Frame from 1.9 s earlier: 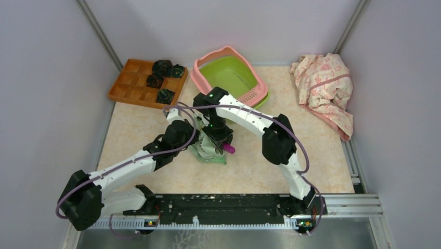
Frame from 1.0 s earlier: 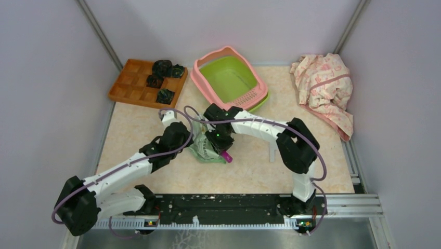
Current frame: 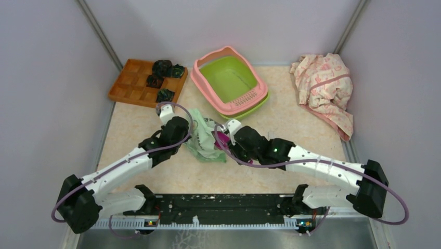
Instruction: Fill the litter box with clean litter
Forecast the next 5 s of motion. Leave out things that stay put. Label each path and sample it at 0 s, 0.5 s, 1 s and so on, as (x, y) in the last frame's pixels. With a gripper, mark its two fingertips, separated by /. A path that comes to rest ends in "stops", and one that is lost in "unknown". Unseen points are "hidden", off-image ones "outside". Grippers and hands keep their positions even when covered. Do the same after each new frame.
magenta plastic scoop: (230, 147) (235, 144) (242, 131) (248, 95) (234, 90) (243, 94) (239, 80) (240, 69) (244, 74) hidden hidden
robot's right gripper: (233, 155)/(236, 152) (244, 157)/(247, 153) (250, 143)/(255, 140) (253, 106)/(258, 104) (237, 97)/(241, 95) (251, 101)/(254, 98) (248, 87)/(249, 84) (247, 74)/(247, 71) (252, 80)/(252, 76) (254, 89)/(255, 85) (260, 87)/(263, 84)

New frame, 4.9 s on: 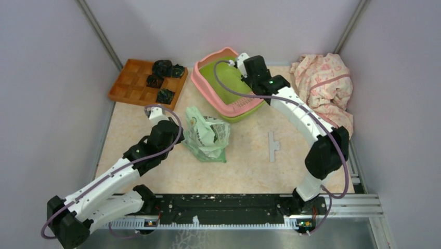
magenta plastic scoop: hidden (247, 100) (236, 131) (222, 131) (221, 131) (221, 131) (229, 138) (252, 157) (246, 153) (243, 152) (247, 158)
robot's left gripper: (179, 129)/(181, 128) (179, 120)/(182, 119) (188, 113)/(191, 112) (202, 112)/(205, 112) (207, 113)/(209, 113) (207, 112)/(210, 112) (203, 113)/(206, 113) (199, 113)/(202, 113) stops
robot's right gripper: (259, 85)/(263, 82) (253, 112)/(257, 110) (244, 143)/(248, 140) (227, 142)/(231, 140) (224, 141)/(228, 139) (225, 139)/(229, 137) (242, 148)/(246, 146) (257, 167)/(261, 165) (243, 161)/(247, 159) (247, 162)/(251, 161) (246, 164)/(257, 161)

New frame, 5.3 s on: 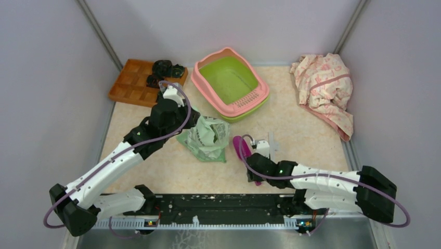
magenta plastic scoop: (246, 158) (243, 158) (241, 159) (245, 152) (235, 145) (223, 140) (220, 134) (219, 132) (216, 130) (215, 130) (214, 125)
robot's left gripper: (196, 114)/(199, 113) (196, 114)/(199, 114) (195, 115)/(198, 114) (195, 116)/(198, 115) (202, 114)/(214, 118) (208, 116)/(217, 124) (202, 114)/(212, 123) (191, 112)/(204, 119) (204, 118)/(207, 120) (207, 115)/(207, 115) (203, 110)/(204, 110)
robot's right gripper: (248, 173)/(258, 171) (244, 168)/(252, 168) (240, 177)/(249, 177) (252, 177)/(256, 177) (241, 165)/(245, 163) (234, 153)/(237, 151) (231, 154)/(234, 152) (232, 151)/(235, 149) (228, 151)/(230, 149) (228, 150)/(230, 148) (239, 137)/(246, 133)

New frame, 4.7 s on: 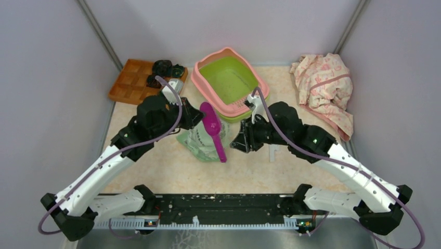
magenta plastic scoop: (214, 128) (215, 123) (228, 138) (256, 164) (272, 179) (272, 180) (272, 180) (273, 179) (273, 184) (264, 174) (239, 140)
robot's left gripper: (205, 114)/(206, 114) (203, 103)/(203, 103) (201, 106)/(202, 106) (202, 107)/(203, 106) (200, 109)/(204, 108) (189, 113)/(201, 109) (187, 115)/(199, 112) (184, 114)/(197, 111) (183, 115)/(197, 111) (184, 114)/(197, 111) (185, 110)/(197, 110)
robot's right gripper: (231, 144)/(236, 140) (232, 146)/(240, 141) (223, 141)/(233, 135) (247, 140)/(257, 138) (248, 162)/(258, 159) (249, 181)/(260, 176) (240, 177)/(250, 171) (241, 176)/(250, 169) (244, 178)/(253, 173) (249, 165)/(250, 165) (231, 113)/(232, 113)

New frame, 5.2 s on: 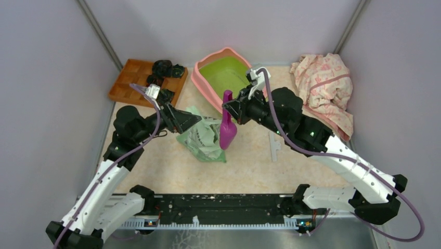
magenta plastic scoop: (227, 124) (216, 107) (208, 106) (208, 104) (207, 108) (205, 119) (207, 130) (212, 146) (215, 154) (212, 154) (209, 155)
robot's left gripper: (192, 113)/(200, 116) (199, 119)/(202, 127) (203, 120)/(204, 124) (203, 120)/(203, 120) (202, 125)/(202, 125) (200, 134)/(200, 134) (201, 143)/(201, 143) (202, 164)/(202, 164) (202, 171)/(202, 171) (200, 170)/(200, 170) (195, 170)/(195, 170)
robot's right gripper: (224, 103)/(224, 103) (217, 85)/(217, 85) (207, 84)/(207, 84) (213, 89)/(217, 87) (241, 116)/(249, 109) (227, 118)/(233, 111) (242, 131)/(245, 116) (232, 125)/(231, 109) (220, 145)/(217, 131) (219, 158)/(217, 146) (218, 157)/(216, 147)

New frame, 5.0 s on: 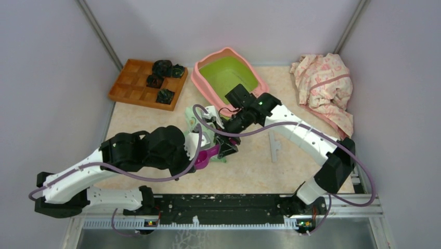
magenta plastic scoop: (209, 155) (206, 155) (205, 153) (203, 155) (204, 153) (204, 144) (215, 122) (231, 121) (238, 128) (223, 130) (213, 131)
robot's left gripper: (195, 170)/(195, 170) (191, 169)/(191, 169) (192, 167)/(192, 167) (189, 168)/(189, 168) (190, 168)/(190, 168) (183, 141)/(191, 150) (169, 115)/(182, 122) (176, 99)/(190, 101) (172, 100)/(182, 99) (172, 100)/(182, 99) (173, 107)/(183, 106)
robot's right gripper: (218, 157)/(216, 147) (218, 158)/(216, 152) (221, 155)/(219, 147) (220, 155)/(218, 151) (218, 154)/(217, 150) (217, 150)/(217, 146) (232, 127)/(234, 123) (251, 133)/(255, 129) (251, 136)/(254, 132) (238, 137)/(241, 133) (224, 140)/(227, 136)

